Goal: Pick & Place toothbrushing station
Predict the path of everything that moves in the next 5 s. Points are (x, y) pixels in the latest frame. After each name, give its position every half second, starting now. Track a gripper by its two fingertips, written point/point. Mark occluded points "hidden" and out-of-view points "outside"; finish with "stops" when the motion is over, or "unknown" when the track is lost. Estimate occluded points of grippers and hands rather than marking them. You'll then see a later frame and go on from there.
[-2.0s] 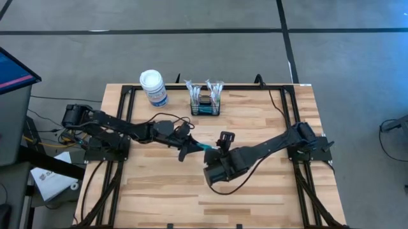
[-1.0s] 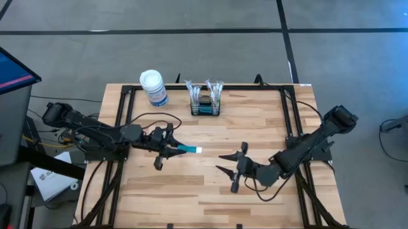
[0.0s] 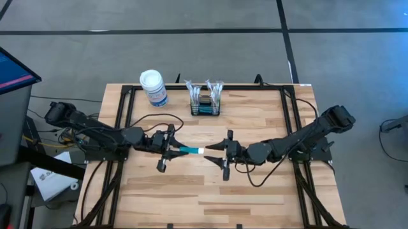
teal toothpaste tube with white cap: (192, 150) (194, 150) (195, 150) (196, 151) (197, 151) (197, 150) (198, 148) (199, 145) (201, 135) (204, 115) (204, 99)
robot's left gripper: (189, 149)/(188, 153) (192, 150)/(192, 153) (192, 149)/(192, 153) (194, 150)/(193, 153) (195, 151)/(194, 154) (195, 151)/(194, 154) (195, 150)/(194, 154) (193, 148)/(192, 153) (179, 143)/(178, 149) (179, 143)/(178, 149) (180, 133)/(180, 139)
robot's right gripper: (205, 156)/(206, 148) (200, 157)/(201, 148) (198, 155)/(199, 146) (198, 153)/(199, 146) (198, 154)/(199, 148) (198, 153)/(198, 148) (198, 154)/(198, 150) (196, 153)/(197, 149) (203, 135)/(204, 132) (211, 111)/(213, 108) (208, 98)/(209, 94)

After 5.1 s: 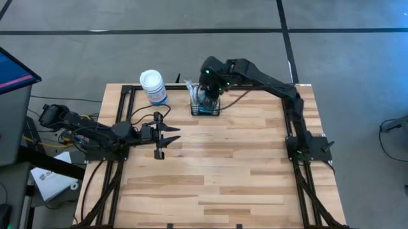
teal toothpaste tube with white cap: (203, 97) (204, 100) (204, 102) (204, 103) stops
robot's left gripper: (180, 131)/(180, 136) (181, 126)/(181, 131) (181, 125)/(181, 130) stops
robot's right gripper: (207, 96)/(208, 93) (209, 94)/(211, 91) (208, 99)/(209, 97) (208, 100)/(209, 98) (207, 101)/(208, 98) (208, 104)/(209, 102) (207, 106)/(208, 103) (207, 104)/(207, 102) (208, 105)/(208, 102) (207, 104)/(207, 101) (205, 104)/(205, 101)

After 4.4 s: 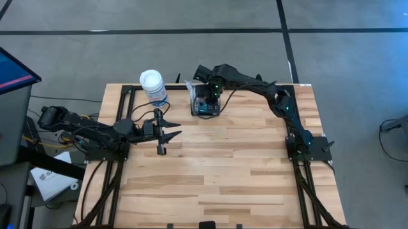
robot's right gripper: (208, 104)/(208, 101) (206, 104)/(205, 101) (205, 105)/(205, 102) (205, 108)/(205, 105) (205, 109)/(204, 104) (205, 109)/(204, 105) (205, 109)/(204, 104) (204, 107)/(203, 100) (208, 104)/(208, 97) (221, 102)/(222, 96) (242, 109)/(243, 103)

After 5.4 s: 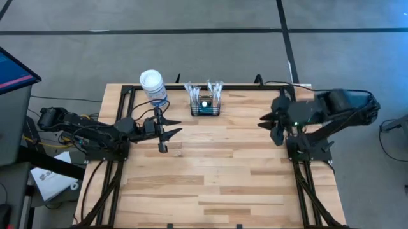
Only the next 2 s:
robot's right gripper: (257, 125)/(259, 119) (242, 122)/(246, 117) (245, 130)/(246, 125) (260, 126)/(261, 121) (254, 131)/(255, 126)

